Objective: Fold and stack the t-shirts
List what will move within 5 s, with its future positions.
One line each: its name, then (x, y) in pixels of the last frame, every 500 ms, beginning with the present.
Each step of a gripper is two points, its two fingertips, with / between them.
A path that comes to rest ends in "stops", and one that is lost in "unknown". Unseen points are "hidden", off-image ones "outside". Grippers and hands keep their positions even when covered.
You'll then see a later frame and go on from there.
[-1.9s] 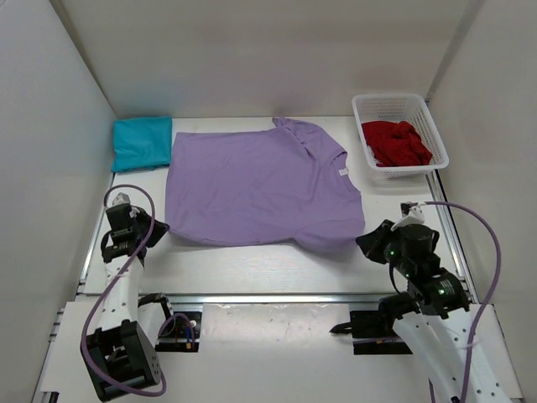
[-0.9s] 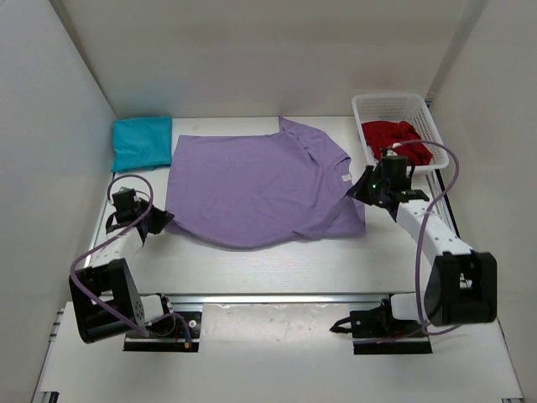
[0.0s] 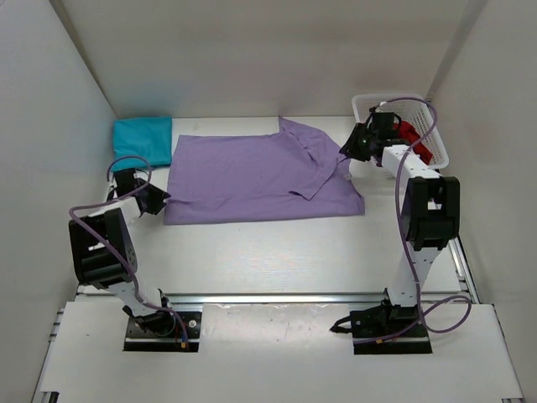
purple t-shirt: (265, 175) (265, 175) (265, 176) (267, 179) (269, 194) (269, 196) (269, 196) (269, 196) (269, 196) (269, 196) (273, 203)
robot's left gripper: (164, 202)/(168, 195) (172, 222)/(176, 215) (179, 221)/(180, 220) (178, 226)/(178, 226) (175, 253)/(183, 239) (203, 228)/(207, 225) (242, 228)/(247, 227) (246, 234)/(250, 232) (251, 237)/(256, 236) (255, 234)/(259, 233) (238, 243)/(242, 242)
robot's right gripper: (341, 151)/(347, 154) (353, 188)/(356, 190) (360, 208)/(365, 212) (366, 219)/(368, 221) (365, 243)/(372, 251) (337, 225)/(339, 225) (318, 222)/(324, 224) (314, 221)/(317, 222) (297, 181)/(301, 182) (316, 221)/(318, 222) (325, 243)/(327, 244)

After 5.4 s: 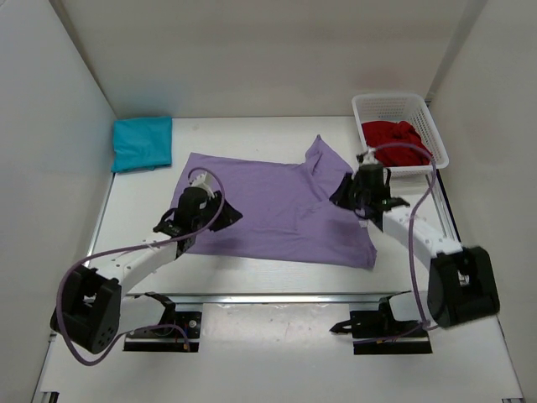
purple t-shirt: (275, 209) (275, 209) (275, 209) (275, 209) (275, 207) (275, 207) (275, 207) (275, 207) (275, 208) (271, 214) (268, 221)
robot's left gripper: (236, 217)/(241, 215) (230, 198)/(234, 195) (227, 201)/(232, 199) (216, 182)/(220, 179) (193, 142)/(200, 138) (183, 154)/(194, 150) (187, 153)/(197, 150) (191, 155)/(192, 154) (195, 156)/(195, 156) (182, 151)/(182, 151) (159, 170)/(159, 170)
robot's right gripper: (330, 199)/(333, 200) (322, 139)/(329, 141) (313, 135)/(322, 138) (317, 137)/(319, 138) (327, 123)/(329, 124) (331, 120)/(333, 120) (330, 121)/(332, 121) (329, 121)/(331, 122) (337, 129)/(339, 129) (343, 166)/(345, 166) (349, 185)/(351, 185)

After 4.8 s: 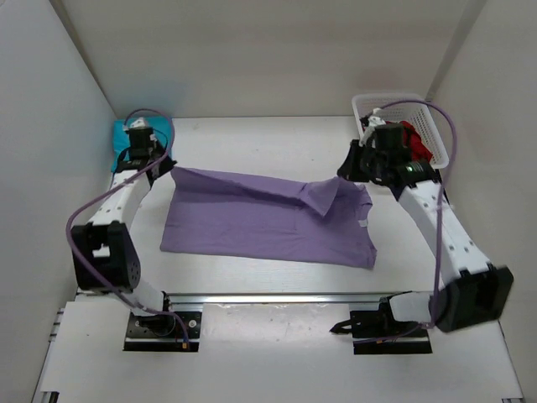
robot's left gripper: (170, 163)/(170, 163) (167, 198)/(167, 198) (177, 182)/(183, 178) (230, 225)/(235, 223) (225, 232)/(229, 231) (225, 232)/(230, 230) (261, 244)/(265, 244) (268, 248)/(272, 248) (266, 248)/(270, 247) (261, 246)/(265, 246) (192, 205)/(196, 201)
robot's right gripper: (339, 172)/(341, 172) (352, 241)/(354, 242) (343, 226)/(346, 226) (310, 249)/(319, 247) (308, 246)/(310, 246) (306, 233)/(313, 232) (353, 203)/(360, 207) (355, 207)/(359, 209) (356, 184)/(358, 185) (354, 181)/(359, 184) (334, 240)/(336, 241)

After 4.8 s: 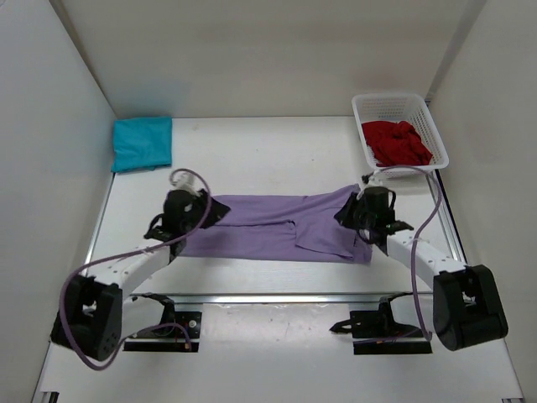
purple t-shirt: (267, 226) (267, 226) (266, 226) (266, 226) (267, 226) (268, 223) (249, 197) (241, 186) (241, 186) (241, 186) (254, 193)
robot's left gripper: (224, 210)/(228, 208) (177, 220)/(179, 216) (179, 205)/(182, 200) (201, 203)/(204, 199) (181, 198)/(183, 193) (237, 199)/(240, 195) (226, 220)/(231, 217) (221, 232)/(227, 229) (223, 213)/(229, 210) (213, 201)/(219, 199) (216, 210)/(222, 208)
robot's right gripper: (336, 215)/(338, 215) (338, 243)/(340, 244) (343, 241)/(345, 242) (332, 222)/(333, 223) (346, 237)/(348, 238) (321, 212)/(323, 213) (276, 151)/(278, 151) (271, 108)/(278, 108) (272, 224)/(281, 222) (219, 236)/(226, 236) (250, 240)/(252, 240)

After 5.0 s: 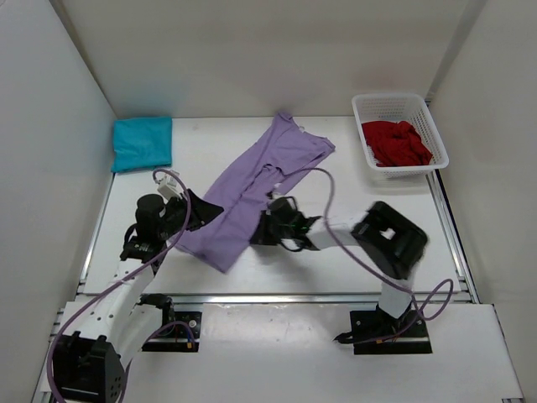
purple t-shirt: (253, 193) (285, 203) (285, 203) (284, 207) (284, 201) (284, 187) (284, 179) stops
robot's left gripper: (217, 210)/(222, 208) (234, 251)/(244, 251) (238, 273)/(249, 274) (243, 277)/(243, 277) (235, 276)/(235, 276) (242, 192)/(242, 192) (251, 171)/(251, 171) (249, 170)/(255, 167) (265, 187)/(268, 185) (261, 170)/(265, 167) (240, 211)/(244, 209)
robot's right gripper: (250, 240)/(252, 240) (315, 252)/(325, 254) (315, 281)/(322, 283) (317, 286)/(319, 287) (315, 281)/(317, 282) (323, 197)/(325, 198) (318, 180)/(320, 181) (322, 171)/(326, 172) (298, 186)/(300, 186) (307, 167)/(308, 168) (307, 205)/(310, 206)

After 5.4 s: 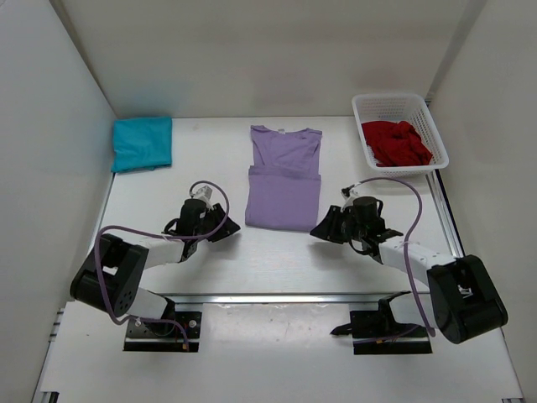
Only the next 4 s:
robot's left gripper: (233, 229)/(239, 227) (241, 219)/(246, 218) (247, 217)/(248, 216) (247, 215)/(247, 215) (237, 223)/(237, 223) (251, 223)/(254, 223) (250, 225)/(253, 224) (244, 223)/(244, 223) (237, 235)/(237, 235)

